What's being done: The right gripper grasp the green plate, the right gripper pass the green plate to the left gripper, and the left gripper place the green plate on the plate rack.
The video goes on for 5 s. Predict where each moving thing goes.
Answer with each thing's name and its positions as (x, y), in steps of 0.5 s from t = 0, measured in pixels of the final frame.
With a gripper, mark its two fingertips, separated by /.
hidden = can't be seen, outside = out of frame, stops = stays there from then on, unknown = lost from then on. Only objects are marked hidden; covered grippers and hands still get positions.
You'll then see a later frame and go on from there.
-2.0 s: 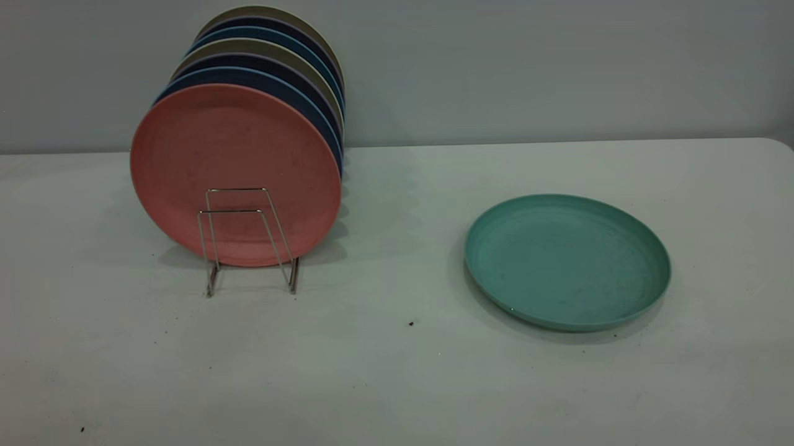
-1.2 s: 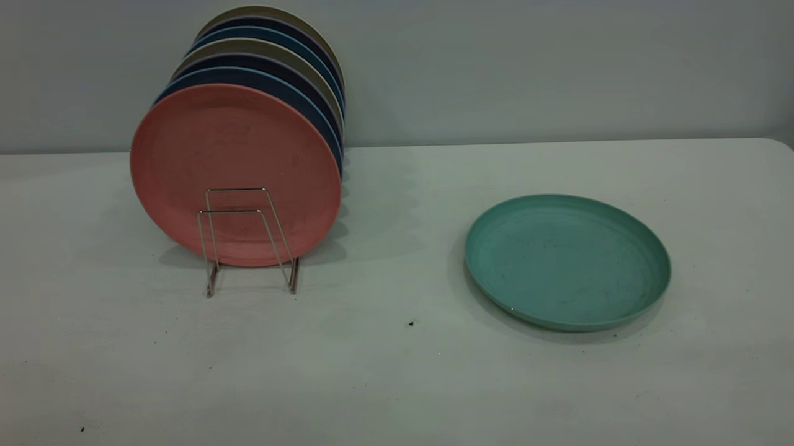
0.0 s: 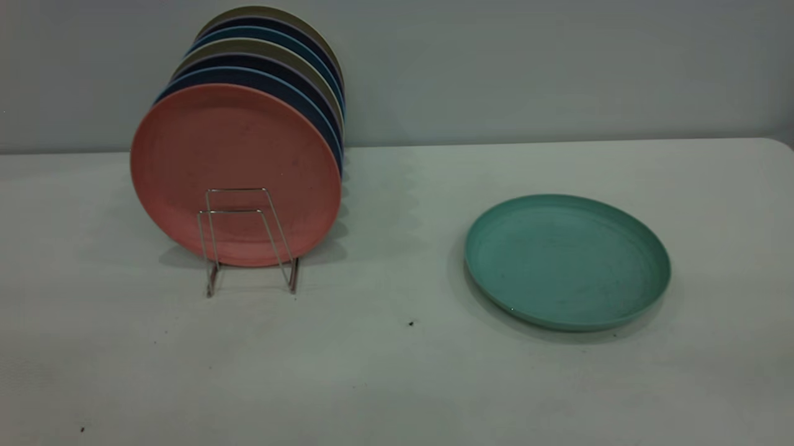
green plate: (567, 261) (567, 261) (567, 261) (567, 261) (567, 261) (546, 251) (486, 228) (446, 214) (369, 164) (193, 108) (112, 56)
robot's left gripper: outside outside (137, 78)/(190, 76) (340, 187)/(388, 188) (354, 213)/(401, 212) (362, 206)/(410, 201) (371, 199)/(420, 190) (382, 196)/(408, 191) (331, 139)/(355, 134) (122, 17)/(135, 25) outside
robot's right gripper: outside outside (665, 207)/(712, 221) (676, 234)/(714, 257) (644, 266)/(675, 290) (637, 280)/(638, 281) (567, 255)/(568, 256) (526, 227)/(528, 231) (598, 64)/(611, 100) outside outside

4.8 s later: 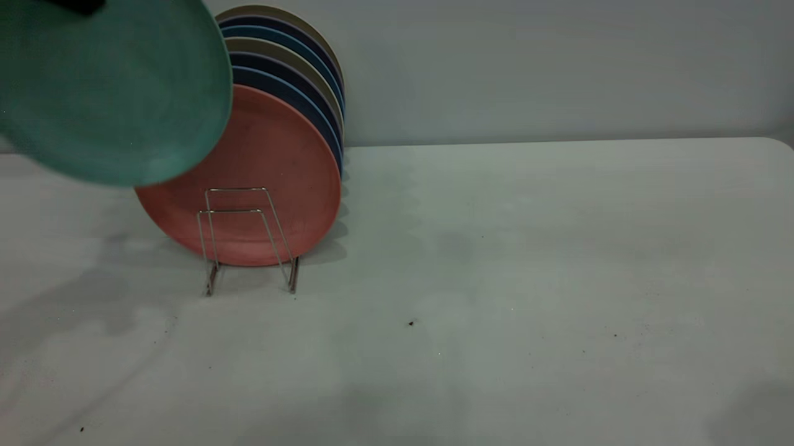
green plate: (102, 63) (135, 41) (167, 78) (176, 93) (185, 108) (189, 120) (198, 156) (198, 149) (213, 178) (222, 198) (222, 198)
robot's left gripper: outside/(95, 1) outside outside/(170, 21) (179, 23)/(178, 48) (189, 39)/(189, 63) (193, 52)/(192, 76) (193, 53)/(194, 83) (182, 23)/(184, 55) outside/(165, 20) outside outside

